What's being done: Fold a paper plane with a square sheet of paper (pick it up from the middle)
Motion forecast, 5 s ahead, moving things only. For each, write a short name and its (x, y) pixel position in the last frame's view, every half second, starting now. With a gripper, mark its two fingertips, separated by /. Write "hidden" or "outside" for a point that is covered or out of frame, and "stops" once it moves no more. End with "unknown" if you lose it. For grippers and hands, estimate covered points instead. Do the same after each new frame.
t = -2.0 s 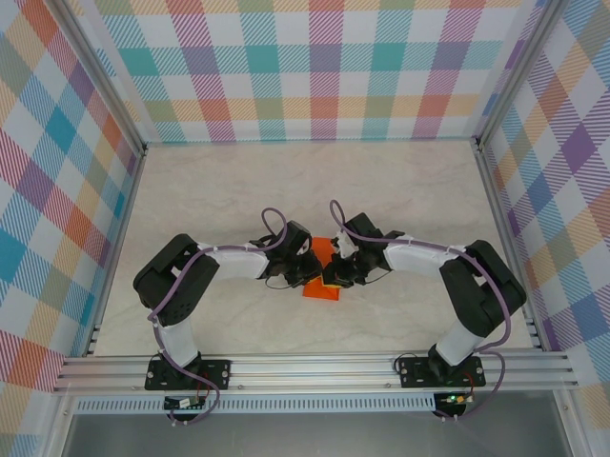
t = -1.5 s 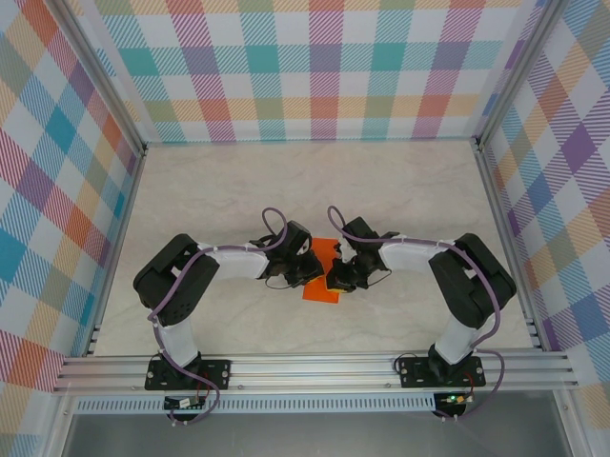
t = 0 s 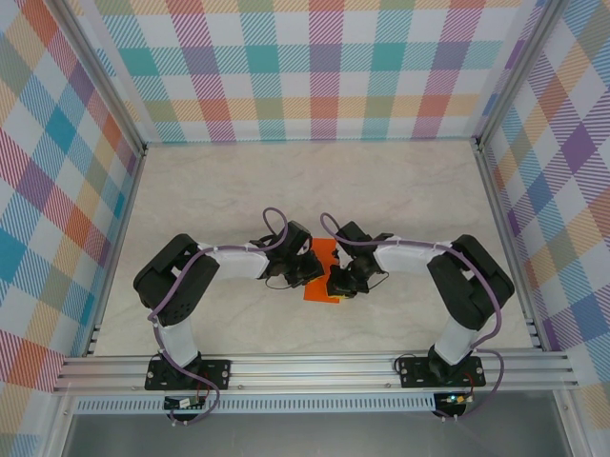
robot's left gripper: (320, 277)/(322, 276) (320, 278)/(322, 276) (320, 278)/(322, 276) (320, 278)/(323, 277) (321, 278)/(323, 276) (324, 268)/(327, 267) (334, 281)/(334, 281) (332, 286)/(332, 286) (330, 284)/(330, 284) (330, 283)/(330, 283) (324, 277)/(325, 277)

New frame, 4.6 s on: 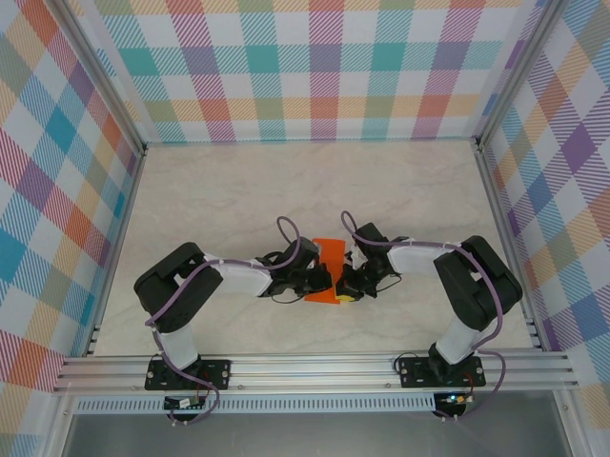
robot's left gripper: (329, 283)/(329, 282) (323, 276)/(324, 276) (315, 268)/(316, 268) (301, 257)/(303, 256) (320, 266)/(321, 266) (319, 274)/(319, 274) stops
robot's right gripper: (338, 299)/(338, 299) (338, 299)/(338, 299) (338, 299)/(338, 299) (337, 299)/(337, 299) (337, 299)/(337, 299) (337, 297)/(337, 297) (326, 284)/(326, 284) (324, 290)/(324, 290) (329, 297)/(330, 297) (338, 304)/(341, 305) (336, 280)/(345, 284)

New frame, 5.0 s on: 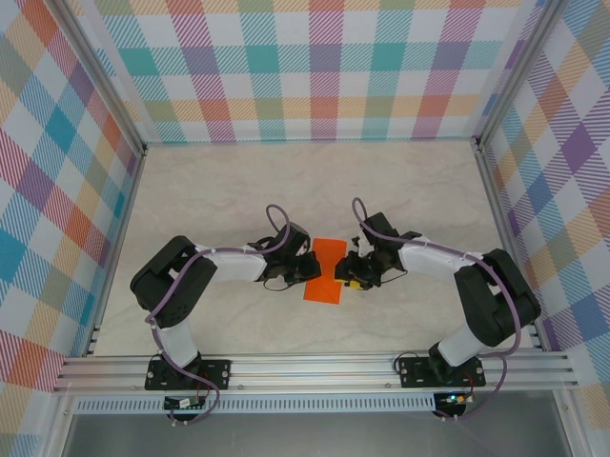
orange folded paper: (325, 270) (325, 270) (325, 269) (326, 269) (345, 255) (365, 260) (359, 271) (341, 273) (331, 274) stops
robot's left gripper: (318, 274)/(319, 273) (317, 274)/(319, 273) (317, 274)/(319, 274) (317, 274)/(320, 273) (288, 246)/(303, 239) (247, 269)/(266, 259) (227, 285)/(247, 274) (241, 292)/(259, 282) (300, 269)/(312, 264) (319, 264)/(328, 261) (320, 265)/(326, 262)
robot's right gripper: (335, 280)/(345, 284) (336, 282)/(344, 286) (330, 277)/(337, 280) (331, 278)/(334, 280) (344, 264)/(344, 264) (380, 252)/(380, 252) (328, 277)/(334, 275) (309, 267)/(328, 267) (348, 273)/(360, 278) (346, 269)/(356, 273) (344, 280)/(353, 285)

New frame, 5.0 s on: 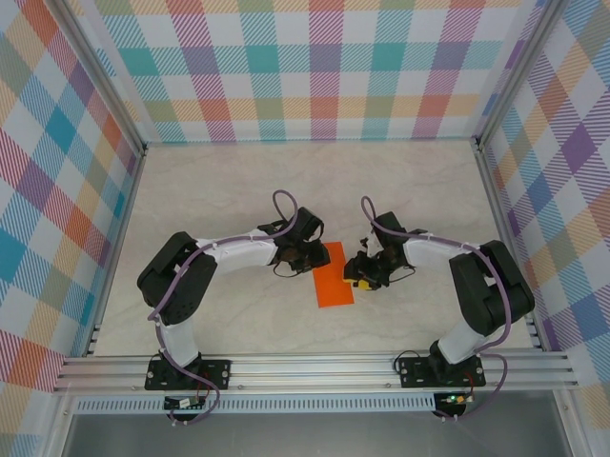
robot's left gripper: (320, 264)/(326, 262) (321, 267)/(328, 265) (314, 264)/(323, 261) (314, 268)/(323, 265) (320, 267)/(329, 264) (321, 266)/(328, 264) (319, 270)/(326, 268) (318, 272)/(325, 271) (319, 272)/(325, 271) (318, 274)/(328, 272) (319, 291)/(339, 301)
robot's right gripper: (344, 280)/(354, 285) (343, 295)/(349, 299) (344, 278)/(353, 282) (344, 284)/(352, 288) (344, 289)/(352, 293) (345, 280)/(354, 284) (346, 282)/(353, 286) (342, 279)/(350, 284) (341, 272)/(349, 277) stops

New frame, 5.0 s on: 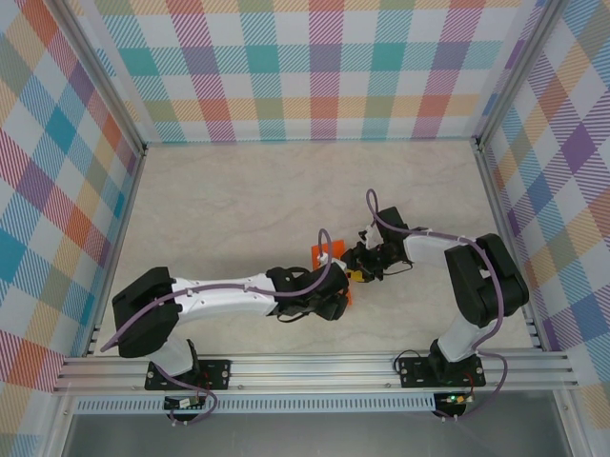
robot's left gripper: (319, 291)/(338, 302) (311, 292)/(331, 306) (328, 297)/(345, 316) (329, 292)/(337, 300) (332, 295)/(337, 301) (334, 302)/(334, 302) (328, 298)/(328, 298) (317, 289)/(325, 293) (302, 277)/(310, 278) (305, 280)/(311, 280) (305, 281)/(310, 281)

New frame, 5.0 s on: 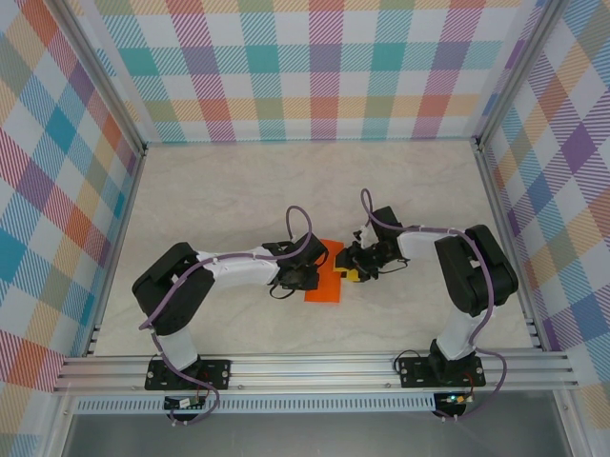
robot's left gripper: (305, 281)/(310, 281) (304, 281)/(313, 282) (316, 288)/(333, 302) (323, 288)/(334, 302) (332, 293)/(332, 293) (333, 293)/(333, 293) (330, 292)/(330, 292) (326, 285)/(326, 285) (319, 278)/(319, 278) stops
robot's right gripper: (333, 270)/(341, 276) (333, 270)/(338, 274) (334, 268)/(336, 270) (334, 268)/(337, 270) (337, 271)/(340, 274) (342, 262)/(348, 265) (330, 252)/(333, 253) (332, 259)/(335, 260) stops

